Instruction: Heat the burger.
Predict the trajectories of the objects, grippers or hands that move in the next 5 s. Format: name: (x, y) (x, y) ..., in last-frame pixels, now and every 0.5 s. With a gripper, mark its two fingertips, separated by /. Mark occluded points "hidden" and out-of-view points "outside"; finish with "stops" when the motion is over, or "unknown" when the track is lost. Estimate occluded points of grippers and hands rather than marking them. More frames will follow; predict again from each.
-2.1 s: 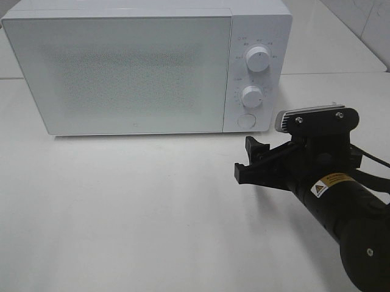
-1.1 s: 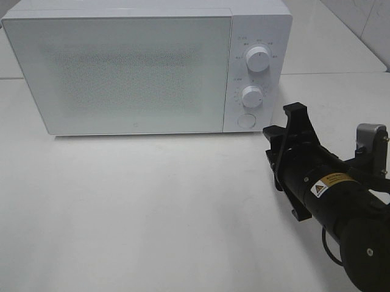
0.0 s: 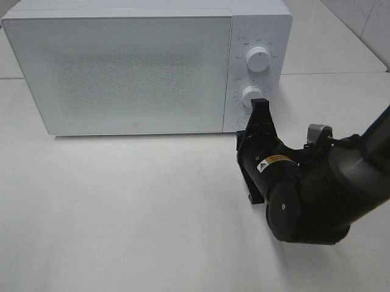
white microwave door: (125, 75) (125, 75) (125, 75) (125, 75) (123, 80) (108, 107) (77, 128) (73, 131) (69, 133) stops
right gripper: (241, 133)/(241, 137) (243, 125)/(243, 129) (246, 120)/(246, 124) (244, 119)/(244, 123) (244, 118)/(244, 122) (244, 117)/(244, 122) (244, 118)/(244, 122) (243, 118)/(243, 122) (245, 123)/(245, 127) (255, 144)/(256, 147) (243, 147)/(244, 151)

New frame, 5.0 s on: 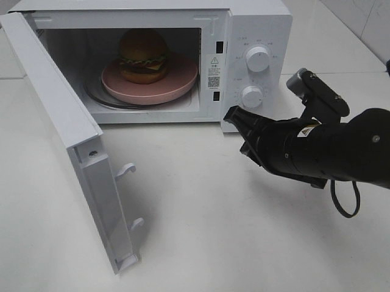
right gripper: (243, 147)/(244, 151) (236, 162)/(238, 166) (228, 169)/(231, 172) (254, 163)/(257, 166) (269, 162)/(277, 167) (278, 155)/(292, 166) (250, 148)/(253, 166) (207, 123)/(209, 140) (173, 105)/(173, 123) (157, 99)/(156, 116) (149, 97)/(147, 113)

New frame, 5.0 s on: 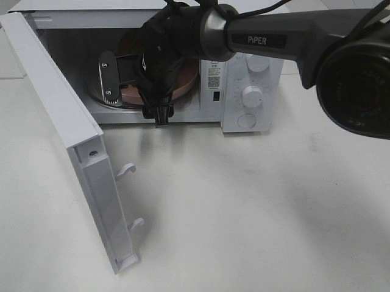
pink plate: (150, 79) (150, 79) (150, 81) (149, 83) (148, 94) (146, 91) (152, 97) (192, 119) (232, 141) (277, 155) (338, 141)
burger: (143, 57) (143, 57) (142, 59) (140, 62) (133, 72) (130, 69) (135, 75) (173, 92) (211, 110) (256, 120) (327, 101)
right gripper: (149, 97)/(147, 113) (150, 97)/(149, 109) (154, 100)/(153, 109) (158, 102)/(157, 109) (166, 111)/(165, 119) (176, 110)/(175, 118) (186, 116)/(185, 124) (225, 145)/(227, 155) (264, 174)/(270, 185) (306, 194)/(314, 208) (360, 180)/(366, 196)

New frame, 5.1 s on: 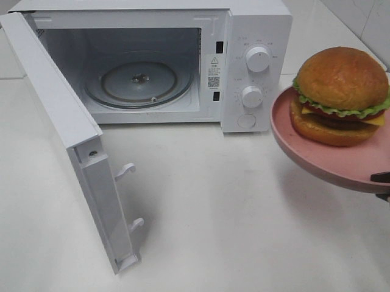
pink plate: (350, 138) (389, 127) (389, 128) hidden hidden (389, 195) stops
burger: (341, 97) (389, 95) hidden hidden hidden hidden hidden hidden hidden hidden hidden
right gripper: (371, 178)/(376, 193) outside (389, 167)/(389, 179) (389, 189)/(389, 201) (388, 196)/(385, 208) (387, 204)/(381, 216) (387, 201)/(375, 215) (387, 198)/(369, 213) outside outside outside

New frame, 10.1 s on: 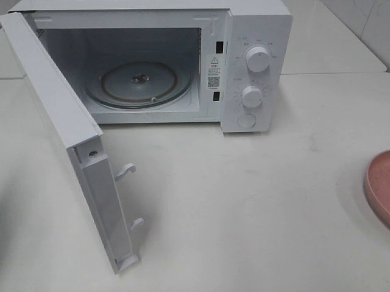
white microwave door: (69, 133) (87, 120) (105, 108) (121, 94) (124, 82) (125, 76) stops
left gripper: outside outside outside (89, 86)/(93, 88) (123, 77)/(127, 79) (149, 76)/(155, 78) (151, 79)/(166, 83) (134, 107)/(174, 115) (122, 150)/(179, 161) outside outside

